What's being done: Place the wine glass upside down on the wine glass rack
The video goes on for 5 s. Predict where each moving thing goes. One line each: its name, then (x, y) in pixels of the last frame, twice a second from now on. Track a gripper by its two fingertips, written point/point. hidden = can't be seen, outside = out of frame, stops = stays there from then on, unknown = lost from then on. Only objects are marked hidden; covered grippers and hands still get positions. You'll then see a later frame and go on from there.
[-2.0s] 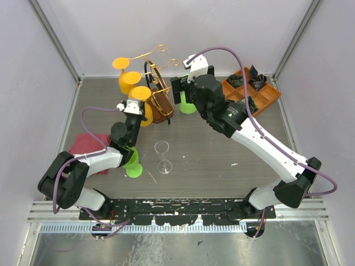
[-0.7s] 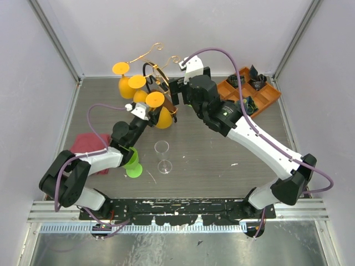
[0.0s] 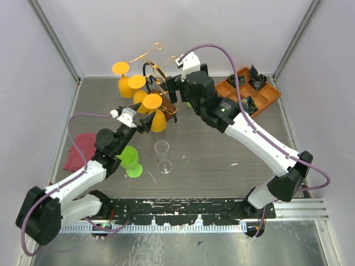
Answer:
gold wine glass rack: (159, 88) (159, 88) (159, 88) (159, 88) (159, 88) (159, 88) (156, 92) (152, 97) stops
orange wine glass: (124, 80) (124, 79) (124, 79) (124, 79) (124, 79) (124, 79) (127, 76) (130, 73) stops
orange wine glass: (139, 94) (139, 94) (139, 94) (139, 94) (139, 94) (139, 94) (134, 94) (129, 93) stops
orange wine glass: (155, 113) (155, 113) (155, 113) (155, 113) (155, 113) (155, 113) (142, 115) (127, 117) (123, 117) stops
green wine glass: (192, 90) hidden (192, 90) (192, 90) (192, 90) (192, 90) (185, 102) (176, 116) (171, 120) stops
robot's left gripper: (141, 103)/(155, 110) (134, 115)/(148, 123) (117, 90)/(136, 93) (111, 91)/(132, 94) (110, 93)/(131, 96) (111, 95)/(133, 100) (110, 97)/(132, 101) (106, 98)/(128, 101) (106, 100)/(128, 103) (104, 114)/(125, 116) (101, 147)/(121, 145)
robot's right gripper: (172, 88)/(194, 79) (170, 96)/(191, 86) (165, 83)/(185, 74) (170, 75)/(189, 65) (173, 74)/(190, 61) (171, 81)/(186, 67) (166, 87)/(181, 72) (151, 99)/(165, 83) (150, 100)/(164, 84) (162, 83)/(182, 67) (162, 88)/(181, 73)

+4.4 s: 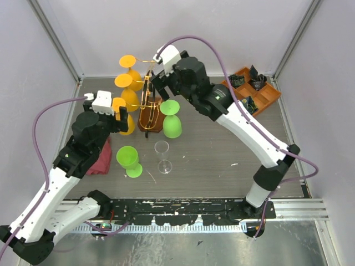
green wine glass: (130, 162) (130, 162) (130, 162) (128, 155) (126, 146) (126, 131) (140, 98) (148, 76) (145, 69) stops
robot's left gripper: (105, 109)/(126, 112) (101, 144)/(121, 142) (108, 156)/(125, 153) (118, 156)/(118, 156) (114, 146)/(114, 146) (105, 130)/(105, 130) (122, 94)/(122, 94) (130, 77)/(130, 77) (125, 77)/(125, 77) (128, 77)/(128, 77) (130, 77)/(130, 77)
robot's right gripper: (160, 85)/(179, 70) (161, 88)/(181, 73) (163, 89)/(183, 75) (163, 90)/(183, 76) (164, 89)/(184, 75) (160, 79)/(183, 69) (171, 49)/(189, 52) (158, 59)/(169, 67) (151, 61)/(157, 70) (149, 59)/(153, 66) (149, 59)/(151, 63)

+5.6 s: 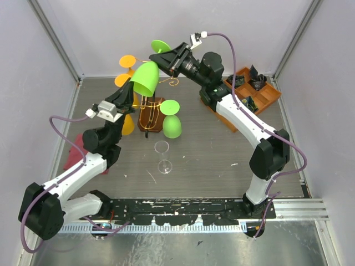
green wine glass: (149, 70) (152, 68) (157, 67) (163, 68) (195, 53) (207, 74) (197, 75) (184, 80) (180, 78) (174, 76) (175, 75)
robot's left gripper: (132, 78)/(132, 78) (139, 79)/(139, 79) (142, 80)/(143, 80) (140, 84)/(159, 94) (121, 90)/(144, 99) (117, 93)/(141, 100) (111, 95)/(135, 100) stops
robot's right gripper: (149, 59)/(150, 61) (151, 55)/(152, 57) (152, 54)/(154, 56) (155, 59)/(156, 59) (197, 37)/(199, 36) (203, 65)/(205, 64) (193, 67)/(194, 66) (179, 73)/(180, 71) (175, 72)/(177, 70) (169, 69)/(171, 67) (170, 65)/(172, 64)

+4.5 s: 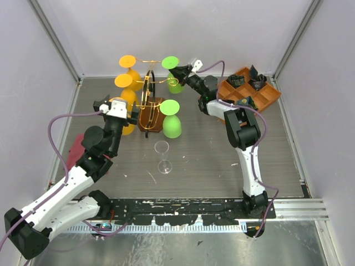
robot's left gripper: (110, 95)/(134, 100) (110, 95)/(134, 100) (110, 95)/(134, 100) (111, 95)/(134, 100) (109, 95)/(133, 100) (116, 97)/(139, 105) (134, 118)/(151, 131) (148, 133)/(160, 148) (155, 136)/(164, 146) (159, 143)/(160, 145) (160, 145)/(160, 145)
robot's right gripper: (169, 69)/(171, 67) (170, 65)/(172, 64) (174, 67)/(176, 66) (175, 70)/(177, 69) (170, 75)/(176, 70) (182, 78)/(190, 73) (196, 68)/(209, 65) (207, 80)/(221, 77) (212, 81)/(227, 79) (213, 81)/(227, 79) (216, 82)/(231, 80)

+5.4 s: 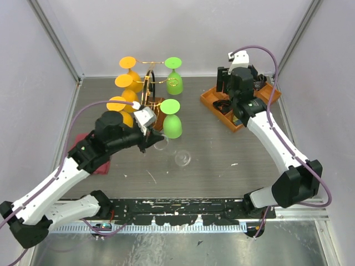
clear wine glass: (171, 150) (184, 111) (191, 83) (192, 75) (194, 74) (197, 77) (197, 76) (198, 76) (199, 72) (203, 63) (203, 75)
robot's left gripper: (163, 136)/(163, 136) (167, 100)/(167, 100) (176, 82)/(176, 82) (175, 79)/(175, 79) (178, 79)/(178, 79) (182, 82)/(182, 82) (184, 82)/(184, 82) (184, 81)/(184, 81) (187, 83)/(187, 84) (178, 94)/(190, 107) (144, 90)/(163, 102)
robot's right gripper: (221, 79)/(238, 79) (250, 66)/(268, 72) (251, 52)/(265, 62) (217, 57)/(224, 67) (208, 58)/(213, 68) (201, 60)/(206, 70) (199, 60)/(203, 69) (198, 62)/(201, 70) (198, 61)/(199, 64) (199, 50)/(202, 52) (197, 68)/(201, 67)

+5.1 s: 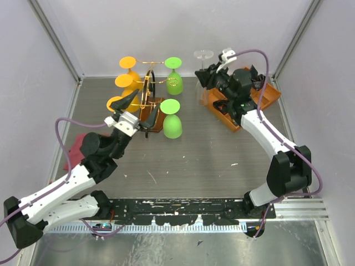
clear wine glass: (203, 78) (190, 86) (183, 93) (180, 95) (175, 95) (173, 93) (173, 92) (174, 92) (175, 94) stops
robot's left gripper: (140, 90)/(160, 102) (129, 90)/(151, 101) (127, 91)/(149, 101) (125, 92)/(147, 102) (125, 93)/(146, 102) (120, 93)/(143, 102) (117, 95)/(140, 103) (115, 95)/(138, 104) stops
robot's right gripper: (196, 72)/(199, 70) (183, 84)/(186, 80) (175, 92)/(177, 89) (173, 96)/(174, 93) (166, 92)/(168, 89) (163, 91)/(165, 88) (163, 88)/(165, 86) (167, 90)/(169, 87) (170, 92)/(173, 89) stops

